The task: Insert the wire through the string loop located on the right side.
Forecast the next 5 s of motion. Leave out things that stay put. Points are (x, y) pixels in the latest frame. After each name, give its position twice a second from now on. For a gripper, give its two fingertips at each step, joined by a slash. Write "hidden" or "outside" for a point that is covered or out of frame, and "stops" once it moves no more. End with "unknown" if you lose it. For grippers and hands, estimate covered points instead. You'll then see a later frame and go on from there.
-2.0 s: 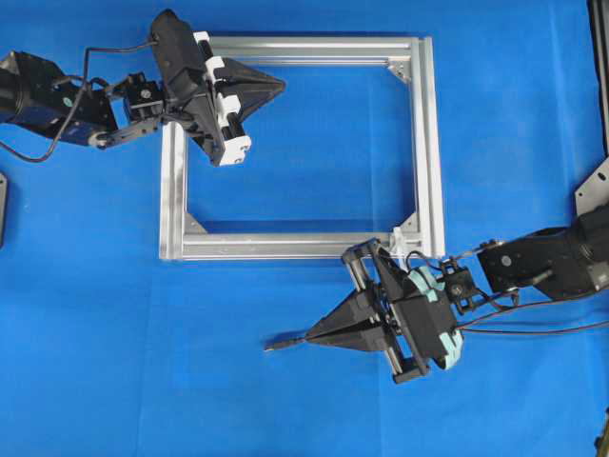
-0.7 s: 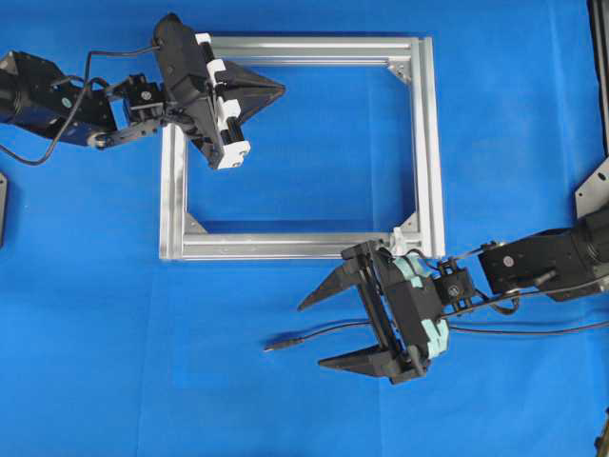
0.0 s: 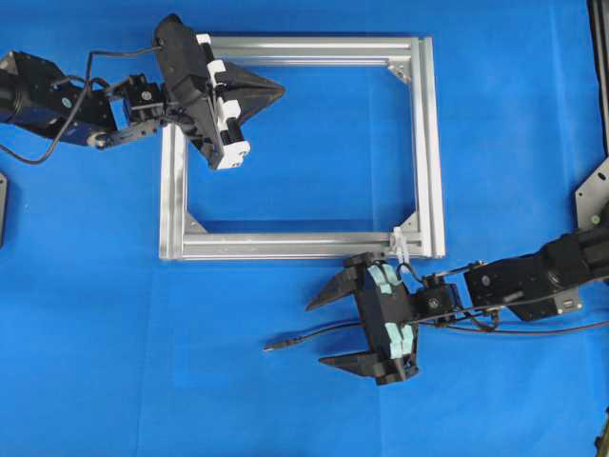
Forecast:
black wire with plug: (428, 329) (428, 329) (428, 328) (429, 328) (430, 329) (430, 329) (430, 329) (430, 329) (431, 329) (468, 306) (510, 280)
robot's right gripper: (320, 366)/(308, 307) (318, 357)/(310, 317) (314, 337)/(314, 336) (315, 338)/(314, 337) (320, 340)/(320, 339) (320, 340)/(319, 338) (320, 340)/(320, 338) (320, 340)/(320, 338) (320, 340)/(320, 339) (386, 323)/(386, 321) (473, 295)/(473, 293)

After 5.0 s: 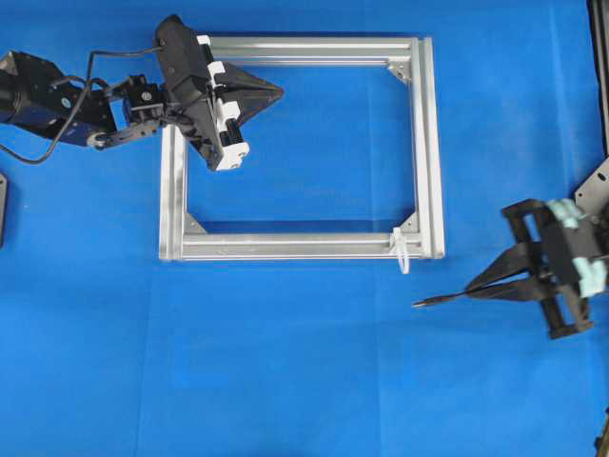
black wire with plug: (509, 280) (517, 268) (514, 249) (512, 245) (512, 245) (512, 245) (511, 244) (506, 245) (492, 250) (481, 253) (481, 253)
robot's left gripper: (280, 92)/(281, 95) (279, 92)/(281, 96) (279, 92)/(281, 96) (279, 92)/(281, 96) (279, 92)/(281, 96) (279, 92)/(281, 96) (279, 92)/(281, 96) (279, 92)/(281, 96) (280, 92)/(281, 96) (280, 93)/(281, 97) (294, 165)/(294, 169)
robot's right gripper: (470, 296)/(470, 294) (489, 286)/(488, 285) (475, 244)/(475, 242) (475, 244)/(475, 242) (475, 244)/(475, 242) (475, 244)/(475, 243) (474, 244)/(474, 242) (465, 242)/(464, 240) (417, 246)/(417, 244) (411, 246)/(411, 245) (411, 246)/(411, 245)

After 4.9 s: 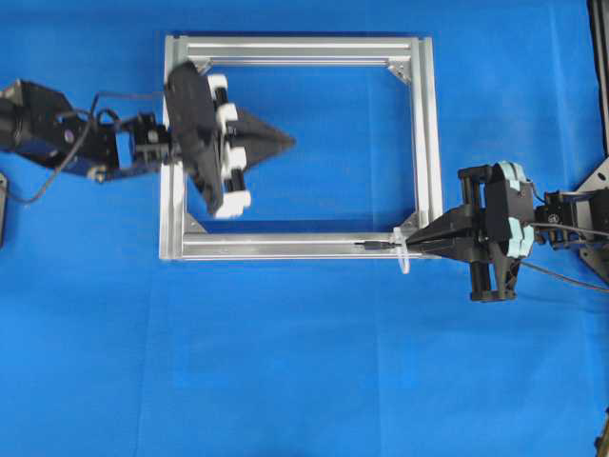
robot's left gripper: (291, 142)/(292, 146) (290, 252)/(290, 256) (298, 262)/(298, 266) (379, 255)/(379, 259) (388, 247)/(388, 265) (389, 221)/(389, 284) (379, 222)/(381, 281) (378, 222)/(380, 281) (378, 222)/(380, 281) (378, 222)/(380, 281) (376, 242)/(376, 251)

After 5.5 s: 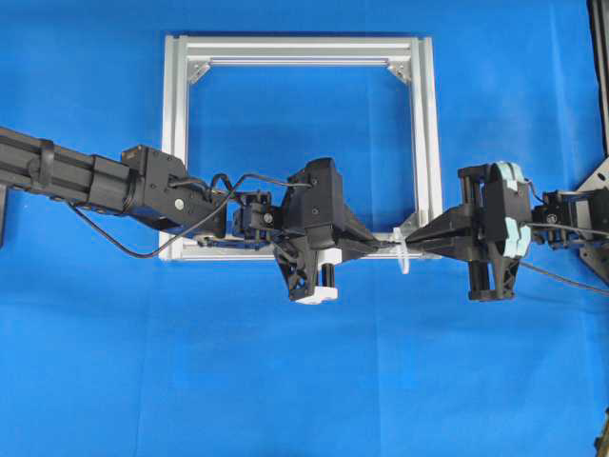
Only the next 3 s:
black wire with plug: (481, 252) (476, 249) (443, 253) (405, 255) (380, 251) (370, 249) (370, 248)
robot's left gripper: (375, 242)/(376, 251) (375, 241)/(376, 250) (318, 234)/(318, 243) (208, 226)/(208, 235) (147, 220)/(147, 229) (143, 219)/(142, 228) (143, 196)/(138, 254)
robot's right gripper: (412, 247)/(412, 244) (416, 279)/(413, 217) (416, 279)/(413, 217) (415, 280)/(412, 218) (415, 281)/(413, 218) stops

